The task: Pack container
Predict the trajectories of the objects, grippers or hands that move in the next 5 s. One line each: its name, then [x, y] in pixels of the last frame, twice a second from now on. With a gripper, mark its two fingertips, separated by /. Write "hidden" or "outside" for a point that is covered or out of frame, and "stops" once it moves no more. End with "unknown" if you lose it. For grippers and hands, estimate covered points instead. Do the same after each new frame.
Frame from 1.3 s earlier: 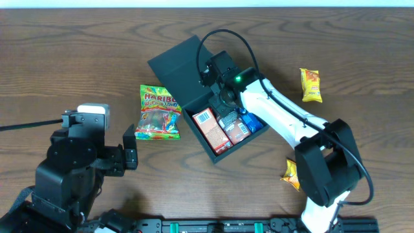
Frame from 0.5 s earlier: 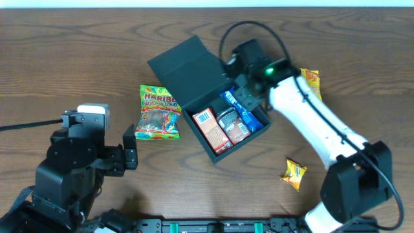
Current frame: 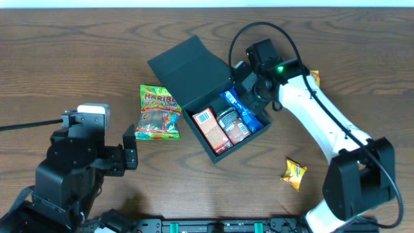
black box with hinged lid: [208, 99] [213, 94] [217, 89] [222, 84] [227, 81] [230, 79] stops
red carton: [212, 131] [211, 125] [210, 119] [208, 113] [210, 108] stops
small can: [234, 126] [232, 123] [231, 119] [230, 115] [231, 112] stops
blue snack packet: [241, 110] [242, 108] [243, 107] [245, 105] [247, 104] stops
right gripper: [252, 107]/[261, 100] [253, 106]/[262, 101] [254, 105]/[263, 102] [255, 104]/[263, 102] [256, 103]/[264, 102] [263, 100]/[274, 99] [300, 91]/[318, 91] [301, 82]/[325, 83] [307, 80]/[327, 82] [305, 81]/[320, 82] [302, 83]/[313, 82]

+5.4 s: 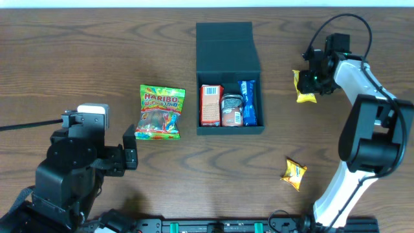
long yellow snack packet: [304, 86] [287, 75] [262, 72] [237, 78] [237, 89] [237, 89] [237, 89] [237, 88] [238, 84] [240, 75] [250, 63]
right gripper: [301, 83]/[308, 83] [285, 74]/[292, 71] [264, 75]/[269, 70] [243, 83]/[246, 77] [240, 90]/[243, 84] [241, 91]/[244, 84] [243, 91]/[246, 85] [244, 91]/[248, 85] [246, 88]/[249, 82] [248, 82]/[252, 76] [254, 77]/[260, 73]

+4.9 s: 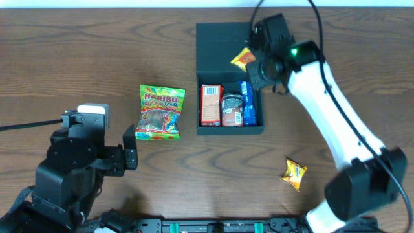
long yellow snack packet: [250, 63] hidden hidden [249, 106] [249, 106] hidden [250, 108] stops
right gripper: [255, 74]/[261, 70] [251, 97]/[257, 94] [248, 110]/[255, 108] [246, 113]/[253, 110] [245, 115]/[255, 114] [252, 132]/[268, 136] [263, 153]/[283, 159] [269, 162]/[291, 170] [272, 166]/[294, 176] [269, 163]/[290, 171] [260, 169]/[280, 167]

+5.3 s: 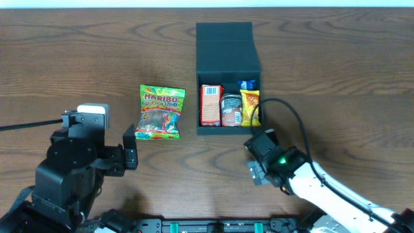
right gripper: [256, 173]/[275, 166] [262, 178]/[275, 170] [265, 178]/[272, 173] [265, 177]/[272, 172] [259, 169]/[266, 164] [249, 165]/[264, 159] [249, 162]/[267, 158] [248, 164]/[268, 163] [248, 166]/[268, 166] [252, 166]/[263, 166] [251, 164]/[260, 163]

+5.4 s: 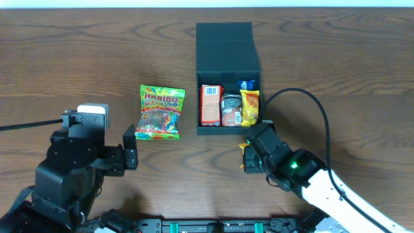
small yellow snack packet: [252, 156] [238, 108] [230, 83] [229, 86] [230, 88] [230, 88] [230, 88] [230, 88] [230, 88] [230, 88] hidden
green Haribo bag: [160, 112] [160, 112] [160, 112] [160, 112] [160, 112] [160, 112] [160, 112] [160, 112] [160, 112] [161, 113] [166, 100]
right gripper: [249, 159]/[257, 159] [238, 115]/[245, 112] [230, 89]/[236, 85] [232, 86]/[241, 78] [215, 92]/[229, 85] [186, 103]/[205, 100] [162, 109]/[186, 111] [149, 106]/[175, 111] [152, 112]/[175, 114] [157, 113]/[170, 114] [163, 104]/[173, 103]

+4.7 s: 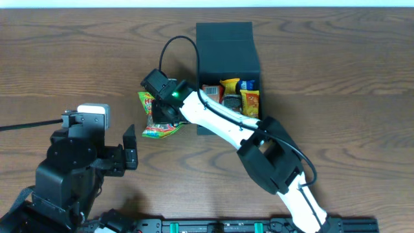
green Haribo bag: [162, 113] [169, 92] [194, 91] [217, 98] [220, 99] [222, 100] stops
right gripper: [158, 113]/[168, 113] [167, 98]/[176, 97] [190, 97]/[199, 96] [211, 102]/[220, 101] [214, 104]/[225, 103] [219, 107]/[233, 106] [224, 112]/[238, 111] [223, 107]/[237, 106] [219, 93]/[234, 92] [216, 89]/[231, 88] [215, 88]/[229, 87]

